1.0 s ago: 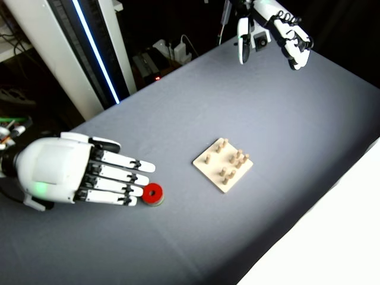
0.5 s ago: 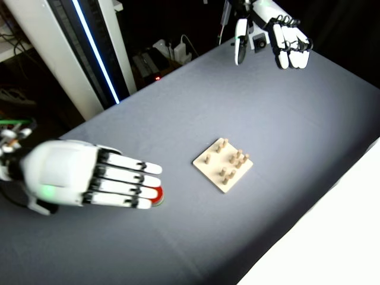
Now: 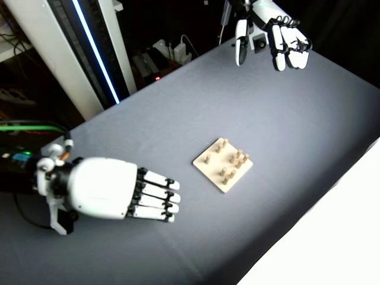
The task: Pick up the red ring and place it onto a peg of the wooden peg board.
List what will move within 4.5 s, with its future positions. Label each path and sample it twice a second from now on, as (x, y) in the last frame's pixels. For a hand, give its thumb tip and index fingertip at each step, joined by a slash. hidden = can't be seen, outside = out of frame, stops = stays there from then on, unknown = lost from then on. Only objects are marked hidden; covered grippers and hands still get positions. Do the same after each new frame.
left robot hand: (140, 181)/(178, 186) (142, 189)/(169, 195) (144, 191)/(162, 192) (166, 170)/(183, 170) (198, 154)/(214, 151) (199, 154)/(216, 151) (201, 155)/(218, 151) (202, 154)/(223, 149) (204, 147)/(240, 140) (202, 138)/(243, 132)

